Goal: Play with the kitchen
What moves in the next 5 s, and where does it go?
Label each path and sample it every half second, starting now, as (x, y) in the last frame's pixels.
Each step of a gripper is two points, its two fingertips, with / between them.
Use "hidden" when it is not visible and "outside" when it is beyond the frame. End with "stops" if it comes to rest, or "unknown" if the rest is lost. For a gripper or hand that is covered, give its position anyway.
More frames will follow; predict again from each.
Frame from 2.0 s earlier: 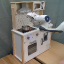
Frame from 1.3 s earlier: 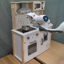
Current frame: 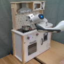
gripper: (27, 21)/(30, 26) (26, 21)/(29, 26) (26, 21)/(28, 26) (25, 22)/(27, 27) (25, 23)/(27, 28) (25, 25)/(27, 29) (26, 26)/(28, 30) (27, 27)/(29, 30) (27, 27)/(29, 30) (27, 23)/(29, 27) (29, 21)/(31, 24)

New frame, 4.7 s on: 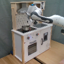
gripper: (28, 22)/(30, 26) (29, 20)/(31, 24) (30, 20)/(32, 25) (31, 21)/(34, 25) (33, 22)/(36, 26) (35, 24)/(38, 29) (36, 27)/(40, 32) (38, 28)/(42, 33) (39, 29)/(44, 33) (40, 30)/(44, 34) (40, 31)/(45, 35)

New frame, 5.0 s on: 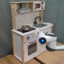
gripper: (40, 31)/(45, 35) (39, 32)/(44, 36) (39, 33)/(44, 36) (38, 34)/(43, 37) (37, 36)/(42, 38) (37, 38)/(42, 40) (37, 40)/(41, 41) (37, 40)/(41, 42) (37, 39)/(40, 41) (37, 38)/(40, 41) (37, 38)/(39, 41)

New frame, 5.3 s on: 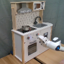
gripper: (38, 38)/(39, 41) (38, 38)/(39, 42) (39, 38)/(39, 43) (39, 38)/(39, 43) (40, 39)/(39, 44) (40, 38)/(39, 44) (38, 38)/(37, 43) (36, 39)/(35, 44) (35, 39)/(35, 44) (36, 40)/(37, 44) (37, 39)/(38, 44)

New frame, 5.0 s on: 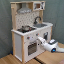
gripper: (37, 39)/(38, 44) (37, 38)/(39, 43) (37, 38)/(39, 41) (37, 38)/(39, 41) (36, 38)/(39, 41) (35, 38)/(39, 40) (34, 38)/(38, 39) (33, 38)/(37, 38) (32, 38)/(36, 37) (30, 38)/(34, 37) (29, 38)/(33, 36)

